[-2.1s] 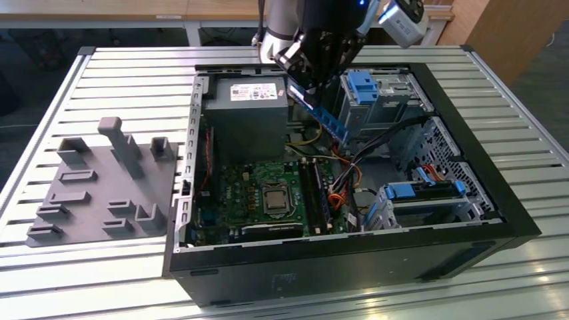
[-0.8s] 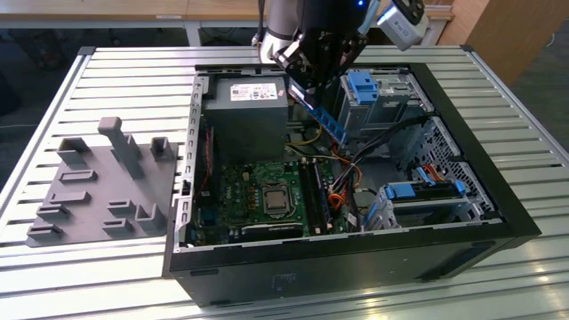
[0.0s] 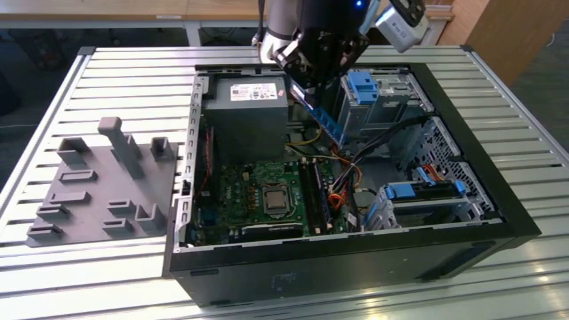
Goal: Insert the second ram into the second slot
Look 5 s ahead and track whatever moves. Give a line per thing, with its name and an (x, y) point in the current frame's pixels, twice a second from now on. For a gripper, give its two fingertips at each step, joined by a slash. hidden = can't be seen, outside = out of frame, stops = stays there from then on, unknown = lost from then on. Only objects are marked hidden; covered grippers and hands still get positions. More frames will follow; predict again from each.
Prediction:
blue RAM stick: (317, 112) (317, 113) (317, 114) (317, 116) (317, 119) (317, 123) (317, 127) (316, 131) (316, 135) (316, 140) (316, 141)
gripper: (316, 102)/(315, 103) (316, 103)/(315, 103) (317, 103)/(316, 103) (317, 103)/(316, 104) (317, 104)/(316, 104) (317, 109)/(317, 109) (318, 115)/(317, 115) (317, 118)/(316, 118) (317, 121)/(316, 121) (317, 124)/(316, 124) (316, 126)/(315, 126)

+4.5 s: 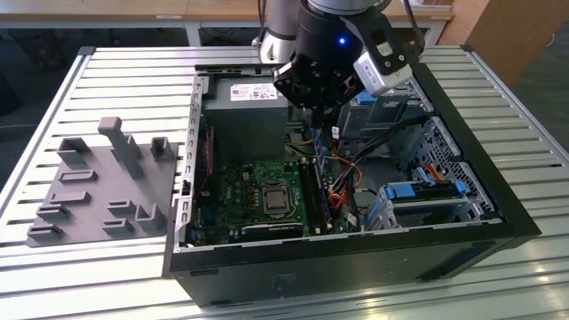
blue RAM stick: (316, 140) (316, 141) (315, 144) (315, 146) (315, 147) (315, 148) (315, 150) (315, 152) (314, 154) stops
gripper: (317, 124)/(316, 124) (316, 126)/(315, 126) (316, 127)/(315, 127) (315, 130)/(314, 130) (315, 131)/(314, 131) (315, 132)/(314, 132) (315, 134)/(314, 134) (314, 135)/(314, 135) stops

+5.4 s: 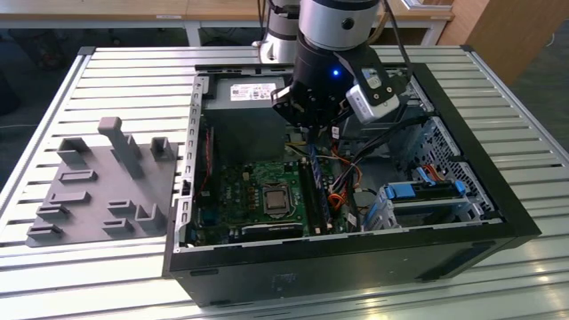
blue RAM stick: (314, 158) (314, 159) (314, 159) (314, 161) (314, 163) (314, 166) (314, 169) (313, 170) stops
gripper: (313, 140)/(312, 140) (313, 140)/(312, 140) (313, 141)/(312, 141) (312, 143)/(312, 143) (311, 146)/(311, 146) (311, 149)/(310, 149) (311, 151)/(310, 151) (311, 153)/(310, 153) stops

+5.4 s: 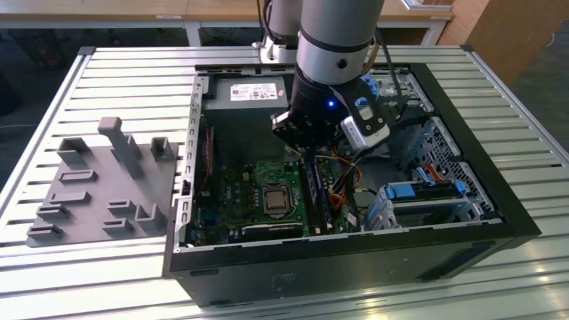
blue RAM stick: (313, 176) (313, 177) (313, 178) (313, 179) (313, 180) (313, 180) (313, 182) (313, 183) stops
gripper: (310, 158)/(309, 158) (310, 159)/(309, 159) (309, 160)/(309, 160) (309, 161)/(308, 161) (309, 161)/(308, 162) (309, 162)/(308, 163) (309, 165)/(308, 165) (309, 165)/(308, 165) (310, 165)/(309, 166) (310, 167)/(309, 167) (310, 170)/(310, 170)

